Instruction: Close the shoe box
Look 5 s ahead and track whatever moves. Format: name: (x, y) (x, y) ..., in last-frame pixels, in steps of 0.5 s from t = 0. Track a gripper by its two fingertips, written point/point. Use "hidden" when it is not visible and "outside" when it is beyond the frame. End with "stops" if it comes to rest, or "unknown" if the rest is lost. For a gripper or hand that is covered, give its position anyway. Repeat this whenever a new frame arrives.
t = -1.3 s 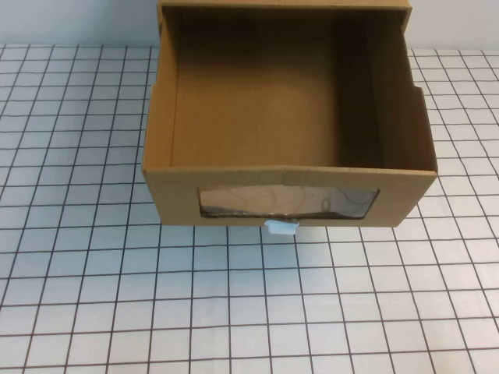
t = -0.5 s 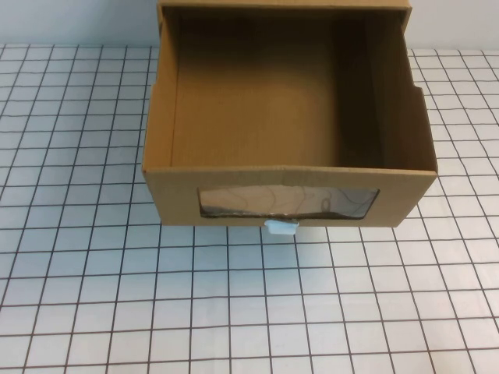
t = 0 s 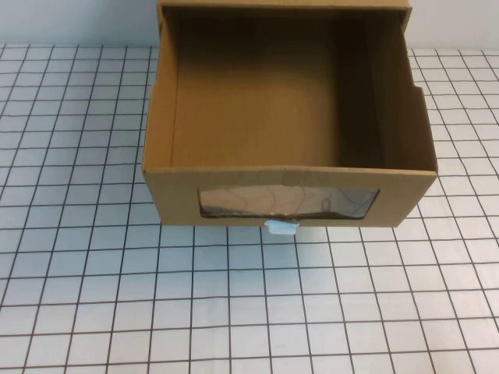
brown cardboard shoe box drawer: (287, 118) (287, 118) (287, 118) (287, 118) (287, 118) (287, 118) (287, 118) (287, 118) (288, 119) (289, 117) (287, 101)
robot's left gripper: (2, 354)/(2, 354) outside outside outside outside outside outside outside outside (307, 6)/(307, 6) outside
robot's right gripper: outside outside outside outside outside outside outside (335, 155)/(335, 155) (254, 287)/(254, 287) (243, 255)/(243, 255) (257, 178)/(257, 178)

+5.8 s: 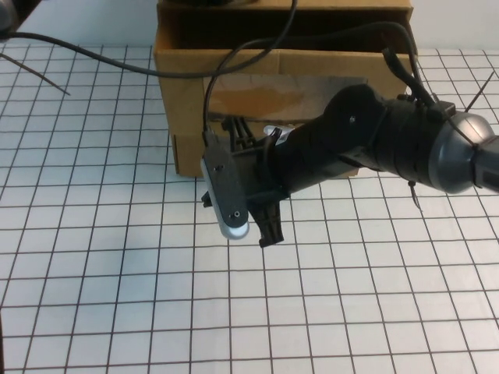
brown cardboard shoe box drawer: (284, 75) (283, 72) (282, 61) (282, 60) (281, 56) stops
robot's left gripper: outside outside outside outside outside outside outside outside (35, 291)/(35, 291) (24, 275)/(24, 275) (10, 275)/(10, 275)
robot's right gripper: (228, 204)/(228, 204) (241, 166)/(241, 166) (247, 140)/(247, 140) (244, 104)/(244, 104) (257, 122)/(257, 122) (359, 15)/(359, 15) outside outside outside stops

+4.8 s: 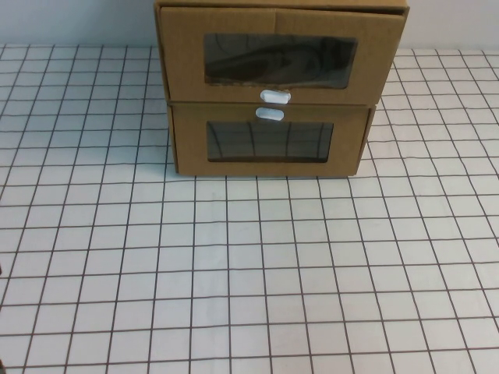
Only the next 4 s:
robot's left gripper: (24, 275)/(24, 275) outside (16, 357)/(16, 357) stops

